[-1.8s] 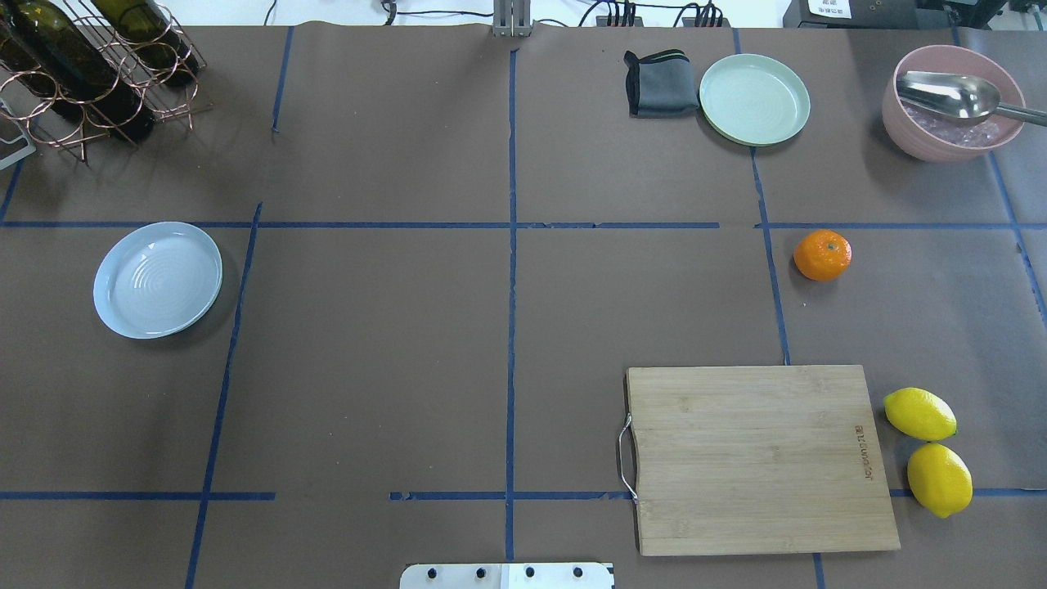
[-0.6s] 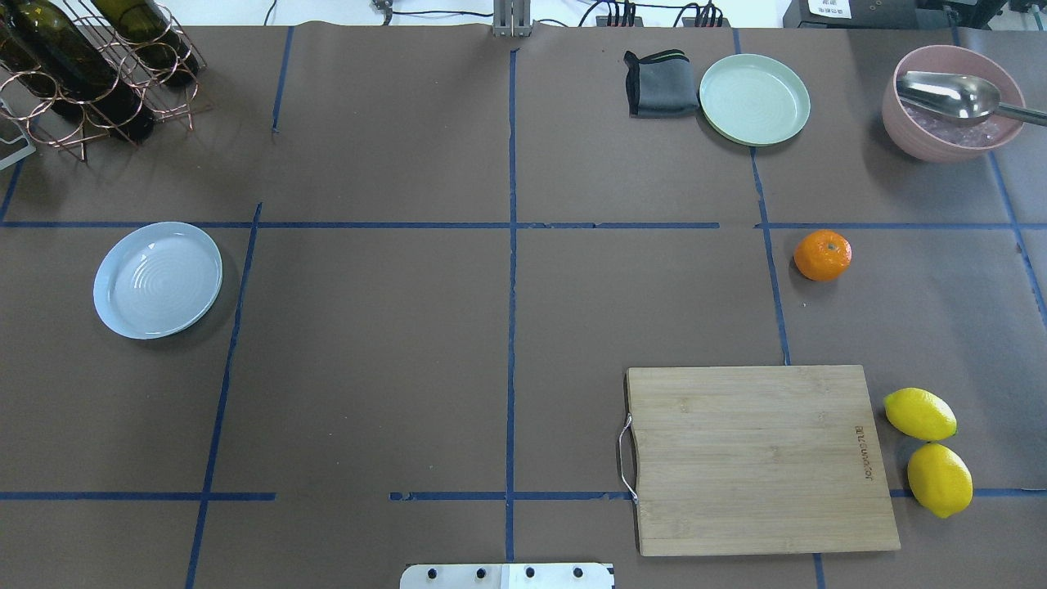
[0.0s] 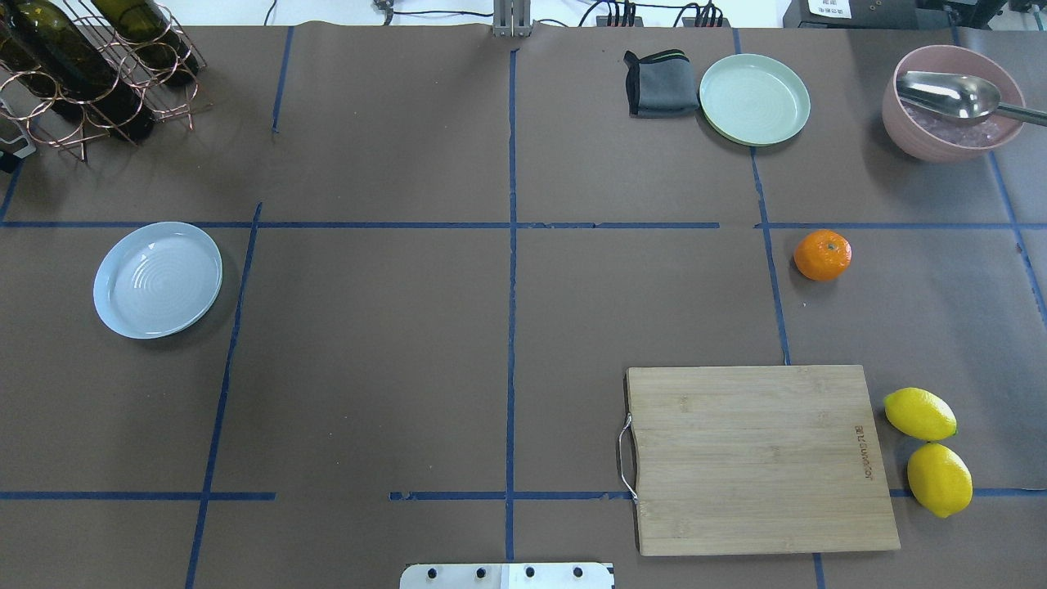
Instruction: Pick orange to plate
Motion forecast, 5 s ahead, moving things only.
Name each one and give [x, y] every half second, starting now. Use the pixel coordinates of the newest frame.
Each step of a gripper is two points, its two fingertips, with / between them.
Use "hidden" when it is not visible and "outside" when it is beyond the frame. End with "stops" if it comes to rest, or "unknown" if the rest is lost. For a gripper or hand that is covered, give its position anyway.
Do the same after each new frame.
light blue plate: [157, 280] [157, 280] [157, 280] [157, 280] [157, 280] [158, 280] [159, 280] [160, 280] [169, 278] [191, 227] [307, 223]
robot's left gripper: outside/[7, 164] outside/[32, 182] [14, 222]/[73, 228] [53, 249]/[110, 250] [62, 262]/[118, 262] [67, 268]/[123, 269] [75, 274]/[129, 276] [99, 277]/[118, 277] [113, 274]/[115, 274] [120, 235]/[122, 235] [209, 171]/[211, 170]

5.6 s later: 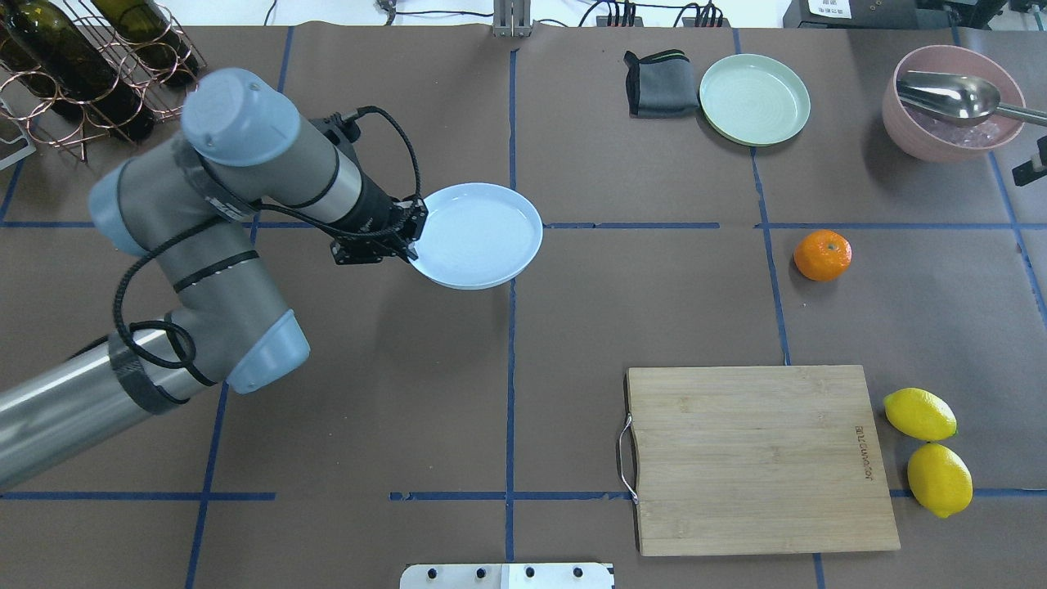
light blue plate: [474, 236] [501, 263] [496, 280] stops
orange: [823, 255] [823, 255] [823, 255] [823, 255] [823, 255] [823, 255] [823, 255] [823, 255] [824, 254] [824, 243] [774, 219]
robot's left gripper: [408, 253]/[410, 252] [442, 284]/[445, 282] [413, 286]/[454, 270] [345, 232]/[404, 219] [316, 202]/[379, 191] [313, 199]/[377, 188] [312, 198]/[375, 187] [312, 198]/[375, 187] [311, 199]/[374, 188] [311, 198]/[374, 187] [287, 182]/[351, 170]
robot's right gripper: [1015, 180]/outside [956, 182]/[1015, 197] [929, 198]/[988, 209] [881, 215]/[940, 220] [833, 237]/[890, 237] [801, 259]/[858, 255] [797, 268]/[853, 263] [793, 263]/[849, 257] [797, 258]/[853, 254] [803, 251]/[849, 248] [764, 210]/[809, 212]

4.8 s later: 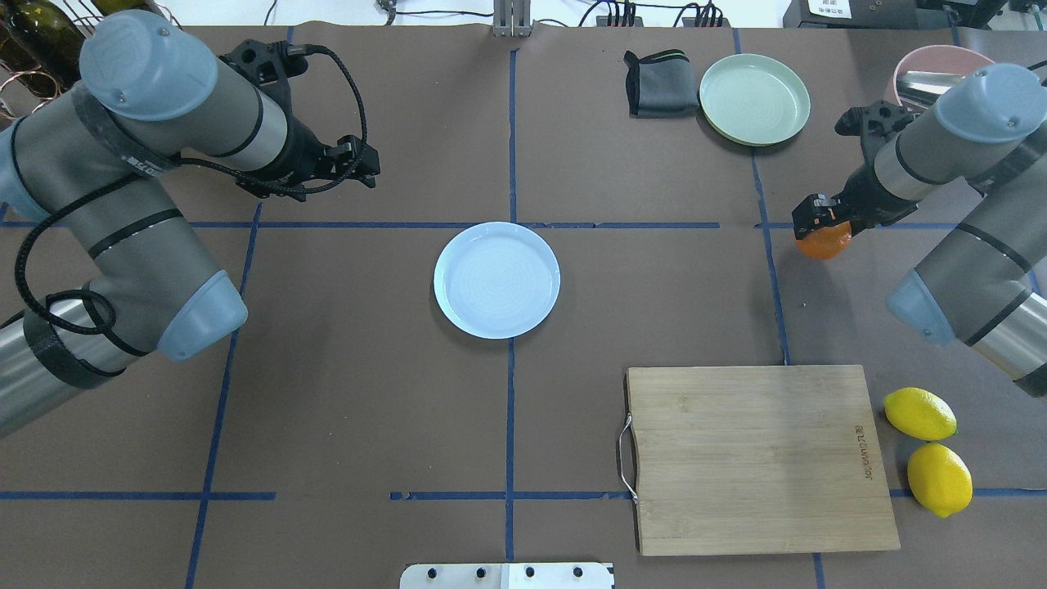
orange: [823, 234] [725, 205] [579, 221] [504, 246] [483, 255] stops
robot's left gripper: [305, 192]/[368, 180] [265, 167]/[330, 161] [184, 139]/[251, 150] [160, 133]/[226, 147] [157, 135]/[223, 148] [122, 148]/[188, 164] outside/[62, 139] outside outside outside outside
robot's right gripper: [798, 234]/[843, 232] [702, 196]/[748, 204] [554, 210]/[601, 225] [470, 243]/[515, 254] [466, 250]/[522, 264] [533, 232]/[594, 242] [720, 194]/[786, 195] [963, 172]/[1023, 162] outside outside outside

